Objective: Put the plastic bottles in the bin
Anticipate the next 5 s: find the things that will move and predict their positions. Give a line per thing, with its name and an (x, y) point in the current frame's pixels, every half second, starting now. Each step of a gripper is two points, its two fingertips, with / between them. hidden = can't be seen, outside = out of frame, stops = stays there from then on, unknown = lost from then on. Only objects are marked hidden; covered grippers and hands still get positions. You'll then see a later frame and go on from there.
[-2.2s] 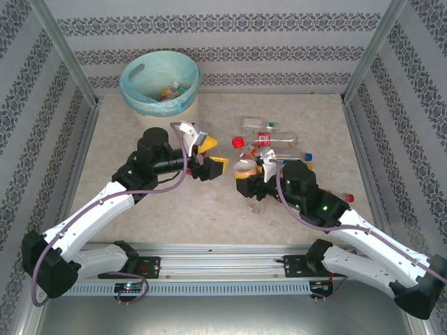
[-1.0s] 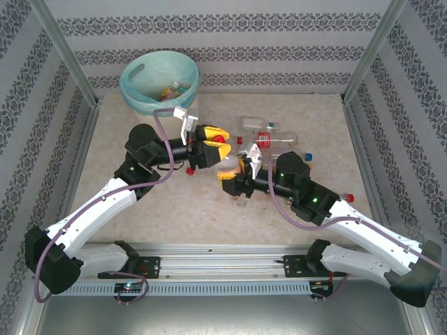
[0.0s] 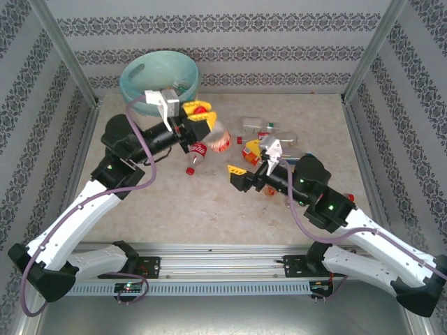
small clear bottle with red cap: (214, 133) (167, 71) (155, 67) (151, 77) (152, 84) (160, 85) (167, 86) (171, 88) stops
robot's left gripper: (210, 107)/(215, 114) (154, 35)/(165, 38) (136, 47)/(145, 48) (144, 68)/(152, 68) (137, 72)/(154, 72) (145, 68)/(157, 68) (152, 80)/(161, 80) (162, 95)/(169, 95) (155, 71)/(164, 71) (172, 87)/(187, 93) (230, 147)/(238, 166)
robot's right gripper: (228, 166)/(245, 146) (239, 155)/(262, 136) (247, 159)/(270, 140) (245, 160)/(267, 142) (244, 161)/(267, 142) (241, 161)/(264, 143) (241, 160)/(264, 143) (241, 157)/(265, 140) (247, 148)/(273, 135) (279, 149)/(305, 152) (314, 184)/(331, 205)

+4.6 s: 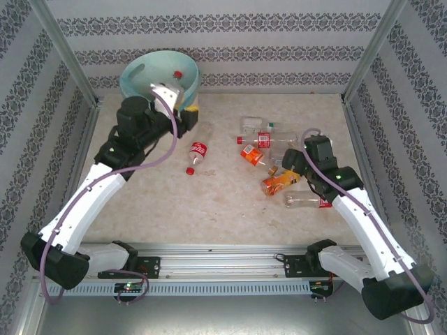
large clear bottle with red label: (316, 199) (316, 199) (316, 199) (317, 199) (320, 194) (317, 178) (275, 156) (260, 151) (245, 141) (217, 106) (156, 41)
robot's left gripper: (184, 99)/(197, 107) (234, 151)/(241, 171) (235, 153)/(243, 174) (234, 153)/(242, 174) (234, 153)/(242, 175) (239, 145)/(249, 165) (246, 149)/(255, 163) (252, 147)/(256, 154) (255, 148)/(256, 153) (217, 101)/(223, 104) (153, 46)/(164, 47)
robot's right gripper: (290, 157)/(315, 165) (316, 185)/(331, 208) (324, 188)/(335, 211) (325, 191)/(333, 210) (334, 187)/(339, 202) (340, 161)/(347, 174) (271, 136)/(280, 140) (252, 128)/(260, 128) (249, 126)/(259, 125) (297, 118)/(312, 121) (301, 123)/(316, 127)

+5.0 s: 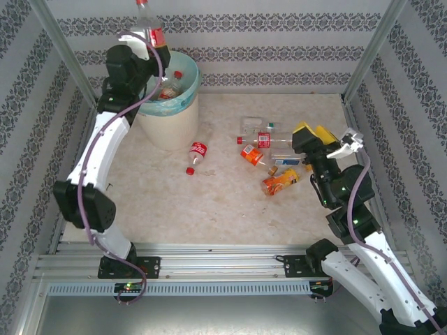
large clear bottle with red label: (156, 41) (170, 69) (177, 81) stops
robot's left gripper: (153, 46)/(164, 46) (160, 65)/(179, 68) (158, 53)/(176, 56) (173, 73)/(181, 73) (169, 74)/(176, 75) (162, 71)/(176, 70) (156, 44)/(175, 48) (227, 116)/(239, 135) (242, 163)/(251, 183) (235, 162)/(247, 179) (234, 160)/(246, 178)
robot's right gripper: (301, 123)/(316, 127) (304, 130)/(318, 136) (303, 130)/(317, 136) (303, 130)/(318, 136) (302, 130)/(316, 136) (292, 127)/(310, 135) (281, 136)/(303, 144) (305, 162)/(323, 177) (300, 163)/(313, 177) (295, 167)/(307, 179) (295, 167)/(306, 180)

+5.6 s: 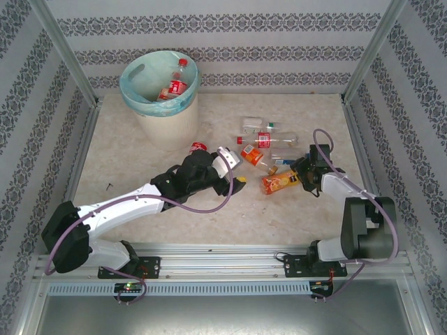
orange juice bottle with yellow cap: (286, 180) (279, 173) (272, 166) (265, 160) (261, 160) (261, 159) (256, 153) (206, 95) (158, 58) (146, 65) (149, 77)
robot's left gripper: (232, 161)/(244, 178) (249, 147)/(264, 164) (263, 146)/(276, 159) (265, 155)/(276, 164) (262, 160)/(273, 170) (263, 160)/(271, 169) (260, 158)/(267, 165) (218, 103)/(229, 110) (140, 49)/(153, 50) (137, 59)/(156, 60) (136, 56)/(155, 57)
robot's right gripper: (296, 167)/(304, 179) (299, 157)/(307, 167) (287, 141)/(295, 146) (271, 136)/(279, 138) (270, 136)/(277, 137) (269, 135)/(276, 136) (268, 130)/(279, 131) (306, 120)/(321, 124) (307, 121)/(321, 126) (313, 128)/(326, 133) (311, 131)/(325, 137)

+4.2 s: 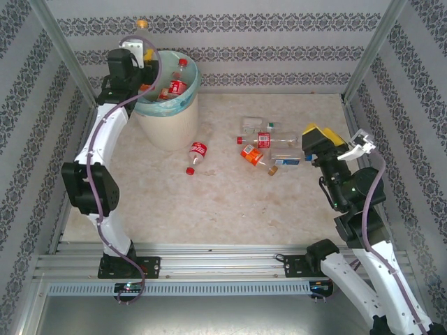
orange juice bottle with yellow cap: (145, 58) (147, 70) (150, 82) (152, 89) stops
clear bottle with orange label and gold cap: (257, 158) (257, 158) (257, 158) (257, 158) (257, 158) (257, 158) (256, 158) (254, 153) (252, 148) (250, 143) (245, 137)
robot's left gripper: (140, 61)/(154, 62) (136, 57)/(156, 58) (135, 54)/(155, 56) (141, 51)/(158, 52) (170, 55)/(188, 59) (182, 85)/(201, 93) (164, 105)/(185, 113) (163, 109)/(184, 117) (164, 109)/(185, 117) (188, 104)/(208, 113) (220, 106)/(230, 122)
robot's right gripper: (310, 124)/(323, 129) (314, 130)/(327, 135) (308, 130)/(322, 136) (300, 127)/(314, 134) (258, 140)/(277, 139) (253, 162)/(270, 158) (254, 168)/(271, 163) (255, 171)/(270, 167) (257, 174)/(266, 171) (251, 161)/(260, 158) (247, 148)/(254, 141)

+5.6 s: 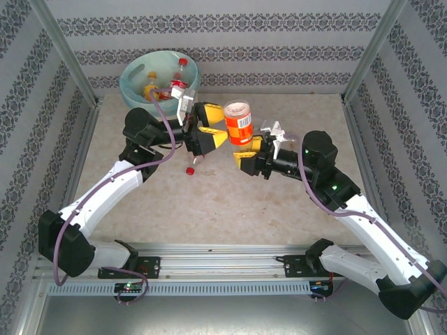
clear bottle with orange label and gold cap: (240, 131) (223, 130) (210, 116) (178, 73) (171, 79) (164, 86) (160, 91) stops
robot's left gripper: (228, 114)/(227, 134) (227, 116)/(226, 132) (218, 109)/(220, 122) (155, 46)/(172, 52) (149, 58)/(163, 62) (139, 60)/(162, 66) (146, 67)/(162, 72) (155, 80)/(161, 82) (155, 89)/(161, 90) (147, 73)/(161, 74) (184, 80)/(202, 90)
robot's right gripper: (234, 155)/(239, 146) (220, 159)/(224, 149) (224, 157)/(235, 138) (238, 146)/(255, 130) (235, 149)/(252, 133) (239, 150)/(256, 135) (239, 151)/(256, 136) (237, 153)/(253, 139) (234, 154)/(250, 139) (239, 140)/(259, 128) (290, 129)/(313, 134)

